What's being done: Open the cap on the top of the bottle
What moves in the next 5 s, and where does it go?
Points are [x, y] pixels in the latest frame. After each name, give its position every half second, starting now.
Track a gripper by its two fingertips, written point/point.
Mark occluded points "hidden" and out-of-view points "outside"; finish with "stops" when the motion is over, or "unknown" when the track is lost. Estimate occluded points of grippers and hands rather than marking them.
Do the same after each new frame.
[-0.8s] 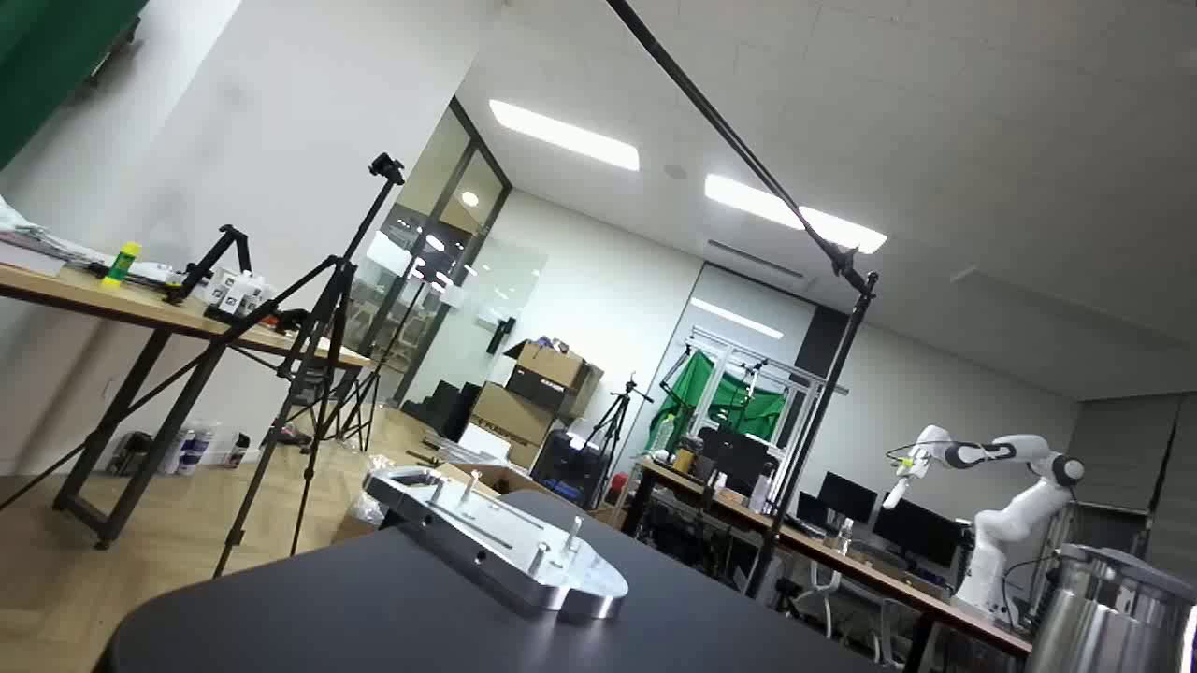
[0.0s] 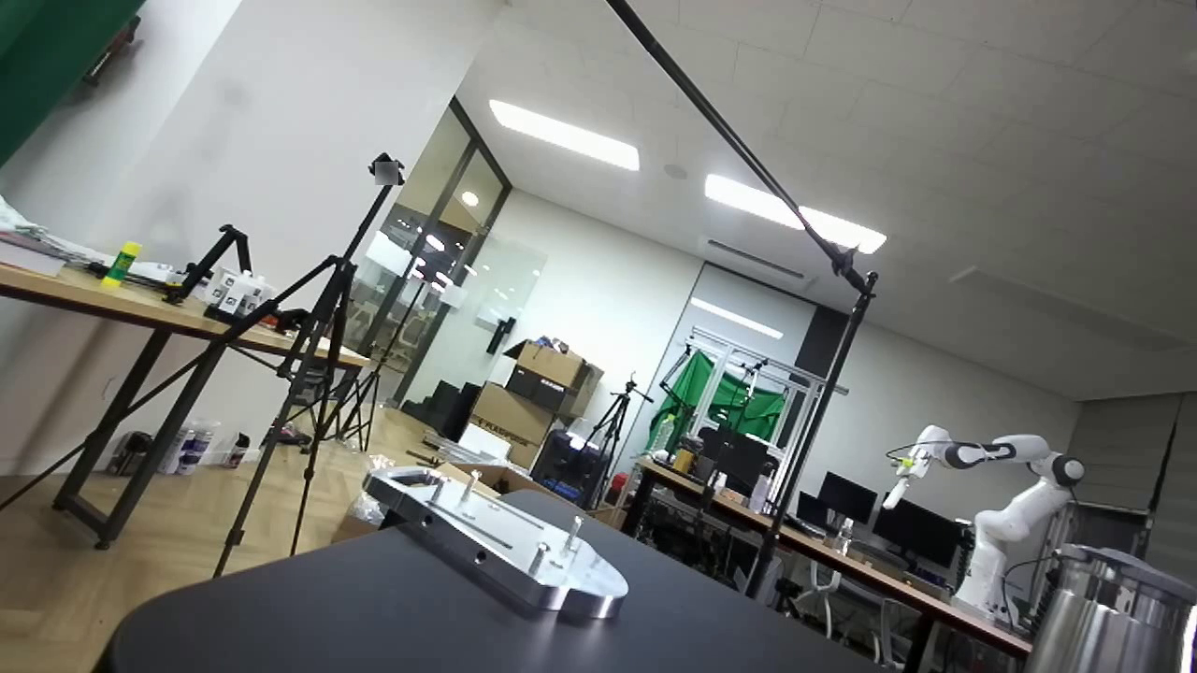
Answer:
gripper: outside outside outside outside outside outside outside outside [1182, 467]/[1180, 466] [1123, 498]/[1122, 497] [1115, 537]/[1114, 537]

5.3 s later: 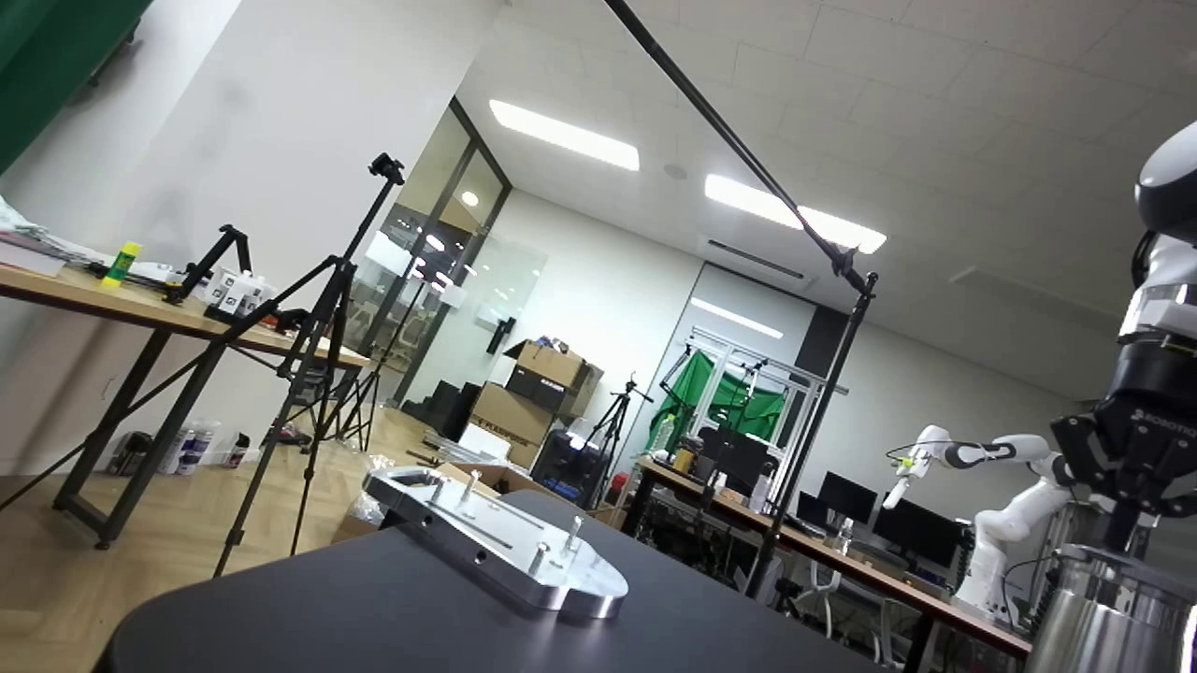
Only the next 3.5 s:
gripper: [1104, 550]/[1103, 549] [1088, 547]/[1087, 546] [1087, 551]/[1086, 551] [1065, 521]/[1064, 520] [1123, 417]/[1096, 408] outside/[1152, 374] outside/[1173, 357] outside/[1172, 365]

